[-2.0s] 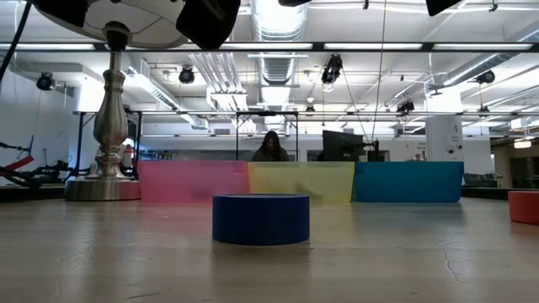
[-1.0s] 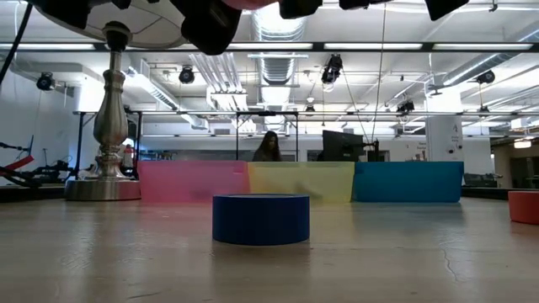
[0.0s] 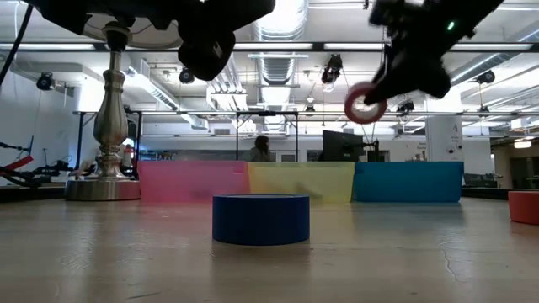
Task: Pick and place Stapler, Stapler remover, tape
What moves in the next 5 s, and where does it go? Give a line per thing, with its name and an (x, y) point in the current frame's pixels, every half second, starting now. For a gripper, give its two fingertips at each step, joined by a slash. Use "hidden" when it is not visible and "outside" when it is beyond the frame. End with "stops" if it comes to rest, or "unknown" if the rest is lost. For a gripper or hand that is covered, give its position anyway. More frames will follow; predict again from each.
pink tape roll: (365, 103) (384, 157) hidden hidden hidden hidden hidden hidden hidden hidden hidden
robot's left gripper: (271, 7)/outside (274, 16)/outside (273, 18)/outside (273, 18)/outside (273, 18)/outside (273, 19)/outside (273, 20)/outside (269, 32)/outside stops
robot's right gripper: (366, 101)/(365, 95) (385, 157)/(388, 152) (386, 170)/(391, 162) (367, 154)/(373, 145) (343, 133)/(346, 126) (339, 116)/(337, 114) (394, 116)/(381, 123) (498, 152)/(484, 157) (537, 164)/(520, 167) outside/(535, 191) outside/(531, 211)

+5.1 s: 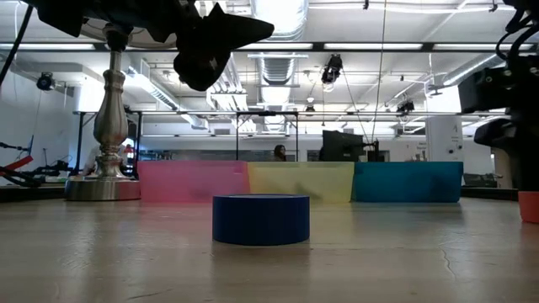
red tape roll: (537, 208) (507, 175) (386, 119) (381, 155) hidden hidden hidden hidden hidden hidden hidden
blue tape roll: (261, 220) (261, 220) (261, 220) (261, 220) (261, 220) (261, 220) (261, 220) (261, 220) (261, 220) (261, 220) (281, 172)
robot's left gripper: (269, 31)/outside (269, 31)/outside (271, 41)/(270, 7) (271, 48)/(274, 16) (271, 49)/(274, 18) (269, 56)/(272, 25) (268, 55)/(271, 22) (297, 104)/(307, 74) (244, 186)/(250, 184) (251, 215)/(258, 216) (283, 168)/(285, 169)
robot's right gripper: outside/(532, 212) (494, 184)/(488, 183) (384, 115)/(385, 113) (383, 148)/(386, 147) (387, 181)/(391, 178) (375, 160)/(384, 156) (349, 114)/(356, 114) (356, 95)/(354, 102) (406, 68)/(390, 82) (409, 67)/(395, 82) (404, 61)/(390, 77)

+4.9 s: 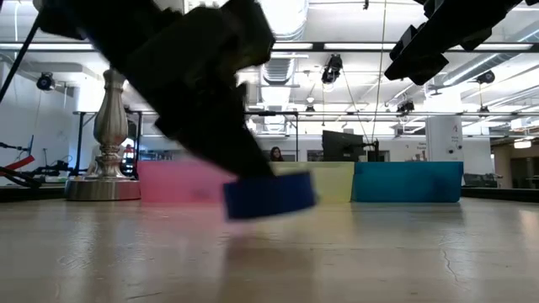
blue tape roll: (269, 195) (325, 77) (313, 57) (312, 55) (314, 56) (317, 59) (318, 65) (318, 75) (339, 104) (360, 146) hidden
robot's left gripper: (270, 188)/(272, 188) (311, 69)/(316, 70) (297, 41)/(302, 43) (296, 39)/(302, 41) (297, 41)/(303, 42) (298, 39)/(307, 40) (301, 42)/(313, 43) (299, 46)/(318, 47) (307, 64)/(327, 61) (303, 93)/(322, 90) (297, 102)/(316, 99)
robot's right gripper: (404, 61)/(390, 77) (385, 27)/(374, 49) (343, 22)/(343, 45) (326, 42)/(329, 63) (323, 45)/(326, 64) (323, 50)/(325, 63) (325, 57)/(327, 69) (325, 64)/(327, 75) (341, 91)/(345, 96) (359, 136)/(366, 137) (362, 176)/(369, 177)

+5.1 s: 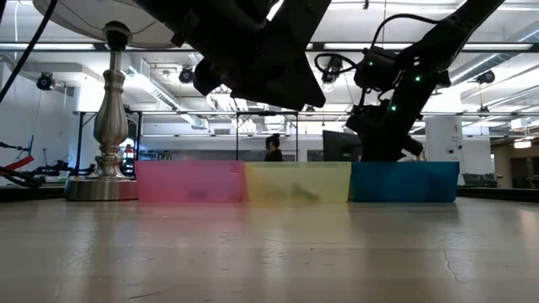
robot's left gripper: (297, 103)/(316, 100) (297, 103)/(316, 100) (297, 103)/(316, 100) (297, 103)/(316, 100) (297, 103)/(316, 100) (297, 102)/(316, 100) (235, 34)/(248, 29) outside (115, 56)/(115, 56) (86, 60)/(86, 60) (67, 24)/(67, 24)
robot's right gripper: (361, 176)/(368, 177) (363, 170)/(372, 171) (381, 169)/(389, 167) (410, 166)/(416, 166) (411, 166)/(417, 164) (403, 161)/(407, 161) (352, 115)/(353, 115) (393, 72)/(393, 72) (435, 32)/(435, 32) (470, 29)/(470, 29) (465, 45)/(465, 45)

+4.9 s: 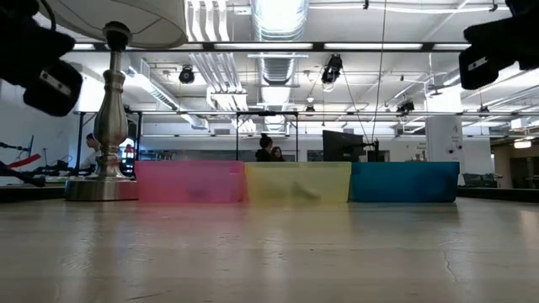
robot's left gripper: (65, 39)/(65, 39) (117, 26)/(117, 26) (151, 64)/(151, 64) (128, 70)/(128, 69) (119, 68)/(119, 68) (122, 77)/(121, 76) stops
robot's right gripper: (470, 34)/(470, 34) (466, 42)/(466, 42) (468, 57)/(468, 57) (468, 66)/(468, 66) (468, 73)/(468, 73) (507, 38)/(507, 38) stops

